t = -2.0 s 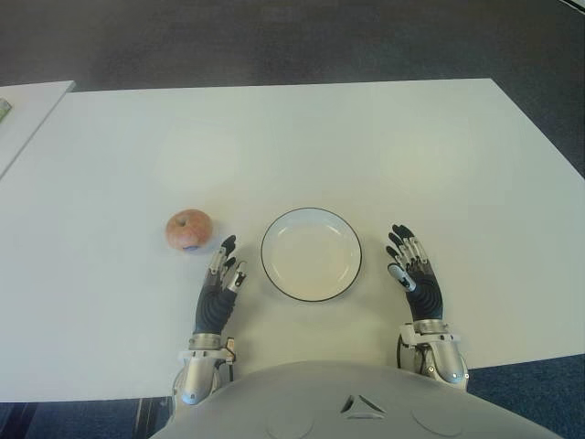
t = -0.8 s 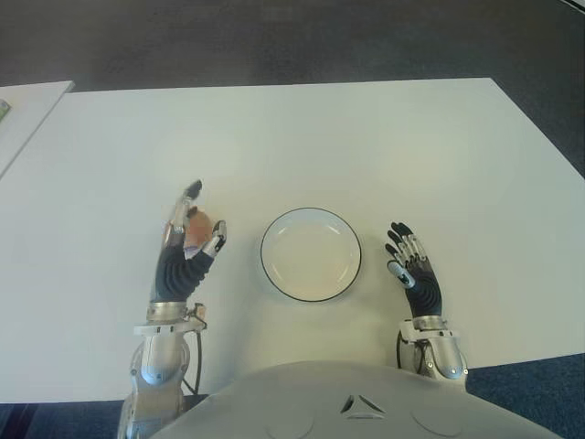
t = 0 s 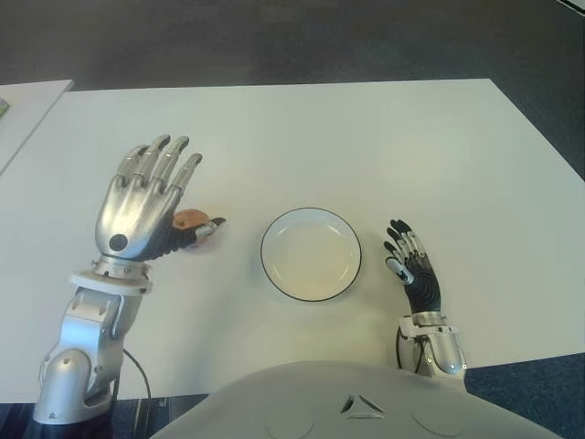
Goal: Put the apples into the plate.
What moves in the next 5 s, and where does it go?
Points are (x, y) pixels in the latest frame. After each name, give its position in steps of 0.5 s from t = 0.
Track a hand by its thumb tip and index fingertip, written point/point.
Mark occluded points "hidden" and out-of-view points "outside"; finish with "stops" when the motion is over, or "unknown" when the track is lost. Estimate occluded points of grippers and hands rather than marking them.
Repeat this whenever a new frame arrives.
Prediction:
red apple: (189, 230) (189, 230) (189, 230) (189, 230) (189, 230) (189, 230) (189, 230) (188, 229) (186, 228) (184, 226) (192, 215)
left robot hand: (225, 219)/(200, 155) (220, 214)/(204, 147) (212, 222)/(199, 166) (217, 230)/(207, 177) (218, 240)/(207, 192) (220, 248)/(211, 202) (220, 248)/(210, 206) (222, 246)/(206, 214) (220, 246)/(204, 214) (219, 247)/(202, 214) (228, 239)/(212, 201)
right robot hand: (388, 259)/(392, 220) (388, 258)/(392, 219) (394, 256)/(393, 219) (396, 256)/(393, 219) (399, 256)/(394, 219) (399, 256)/(395, 219) (401, 256)/(396, 220) (403, 256)/(397, 221) (405, 257)/(400, 221) stops

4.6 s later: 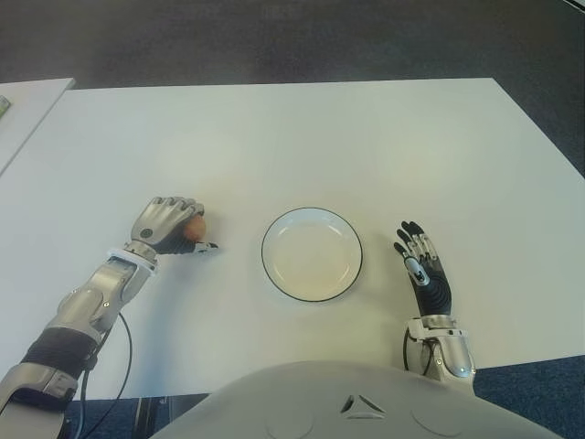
red apple: (184, 226) (194, 213) (205, 199) (254, 211) (297, 222) (304, 229) (300, 232) (299, 234) (301, 238) (303, 246) (305, 253)
left robot hand: (218, 247)/(202, 214) (230, 236)/(214, 198) (241, 226)/(227, 181) (287, 242)/(277, 193) (325, 256)/(321, 206) (332, 262)/(329, 215) (329, 263)/(324, 219) (328, 264)/(322, 222) (331, 267)/(326, 223) (335, 273)/(335, 223) (340, 278)/(345, 223)
right robot hand: (408, 258)/(403, 222) (409, 257)/(404, 222) (409, 256)/(404, 221) (408, 256)/(405, 221) (406, 257)/(405, 221) (403, 259)/(406, 224) (401, 263)/(406, 224) (401, 265)/(408, 226) (402, 265)/(411, 228) stops

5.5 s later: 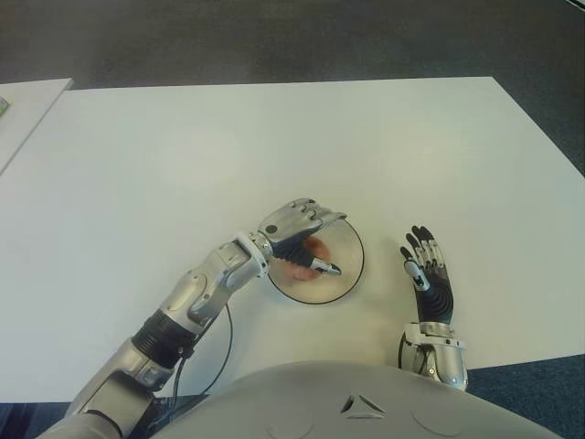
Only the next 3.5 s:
left robot hand: (341, 273)/(346, 216) (340, 256)/(336, 199) (311, 233)/(298, 189) (271, 222)/(254, 194) (252, 237)/(240, 217) (252, 247)/(241, 221) (249, 245)/(240, 220) (246, 242)/(239, 218)

